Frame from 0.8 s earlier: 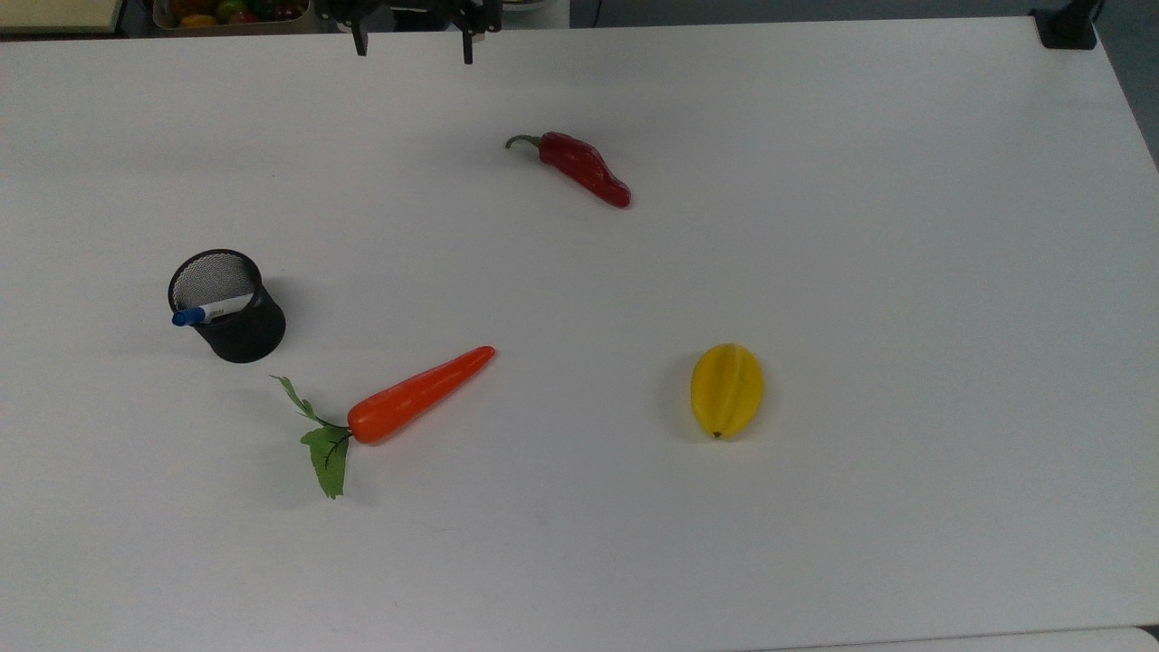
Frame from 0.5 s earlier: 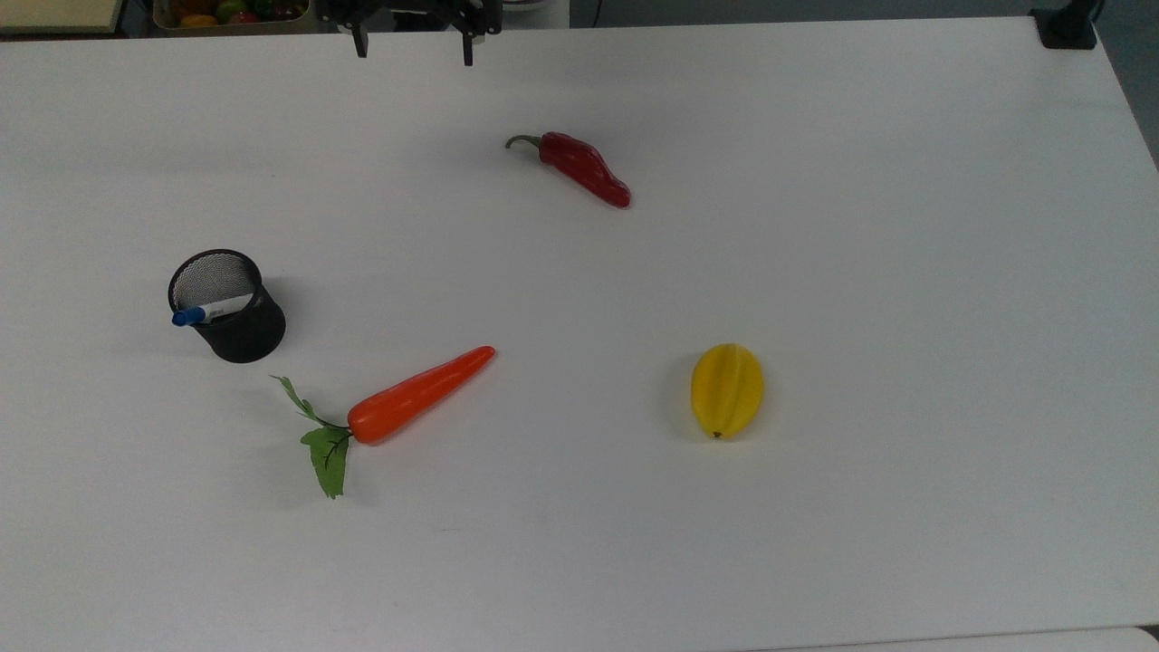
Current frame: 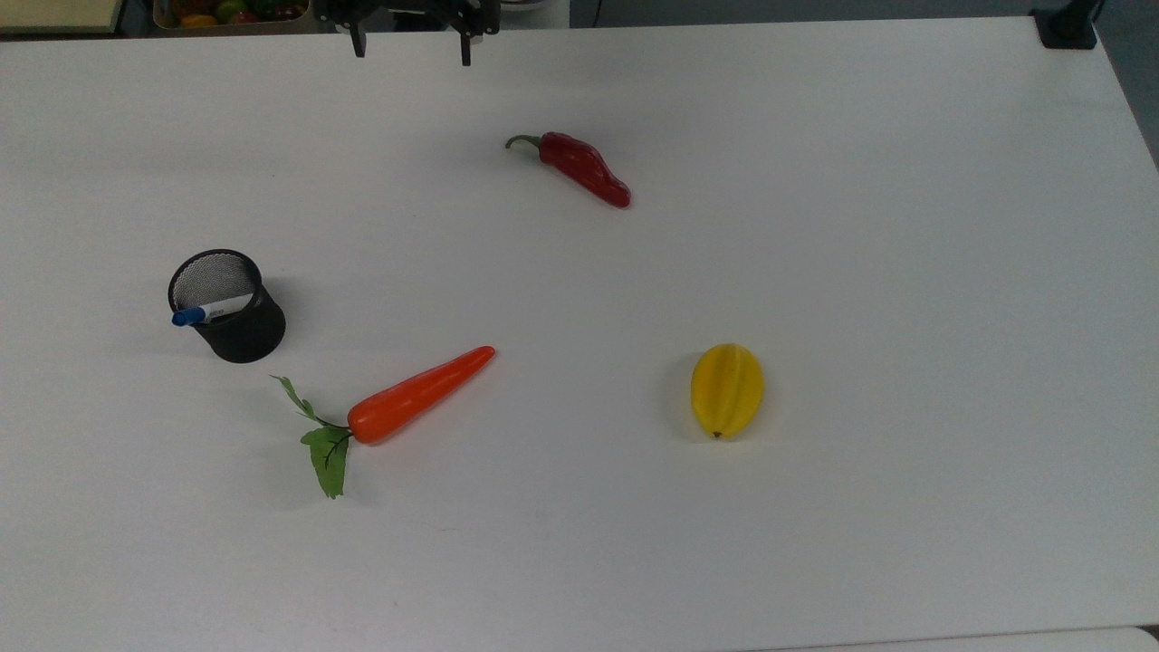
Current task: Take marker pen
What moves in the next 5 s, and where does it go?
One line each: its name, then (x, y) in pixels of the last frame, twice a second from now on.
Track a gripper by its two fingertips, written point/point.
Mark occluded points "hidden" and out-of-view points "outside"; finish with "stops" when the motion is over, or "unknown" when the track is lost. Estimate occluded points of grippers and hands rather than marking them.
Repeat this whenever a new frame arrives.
white marker pen with blue cap: (214, 310) (214, 310) (214, 310) (214, 310) (214, 310) (214, 310) (212, 310) (200, 305) (164, 277) (177, 234) (328, 191)
gripper: (366, 52)/(462, 59) (282, 39)/(378, 49) (169, 100)/(264, 121) (127, 200)/(212, 234) (137, 277)/(205, 306) (155, 307)/(205, 329) (169, 319)/(196, 330) (168, 321)/(183, 328) (120, 286)/(136, 294) (95, 223)/(112, 231) (291, 210)/(309, 214)

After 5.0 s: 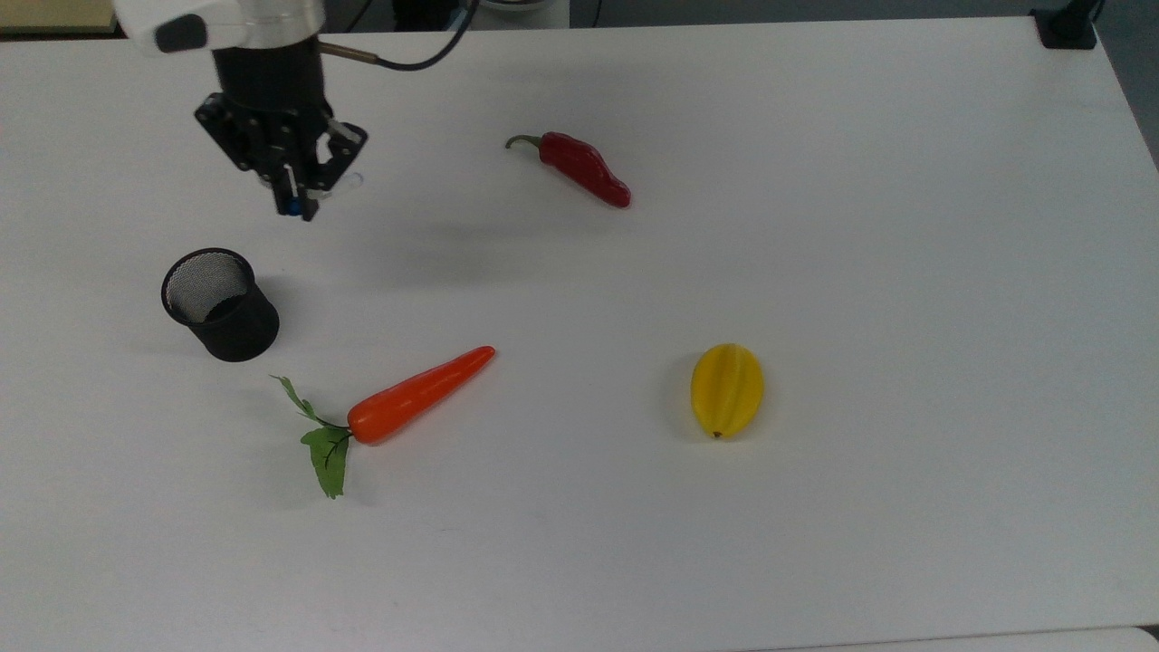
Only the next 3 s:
white marker pen with blue cap: (326, 192) (423, 171) (475, 189) (494, 234) (503, 255) stops
gripper: (287, 210)/(305, 215) (428, 197)/(445, 199) (467, 233)/(483, 234) (475, 249)/(493, 250) (445, 241)/(519, 247) (426, 157)/(517, 166) (403, 69)/(501, 75)

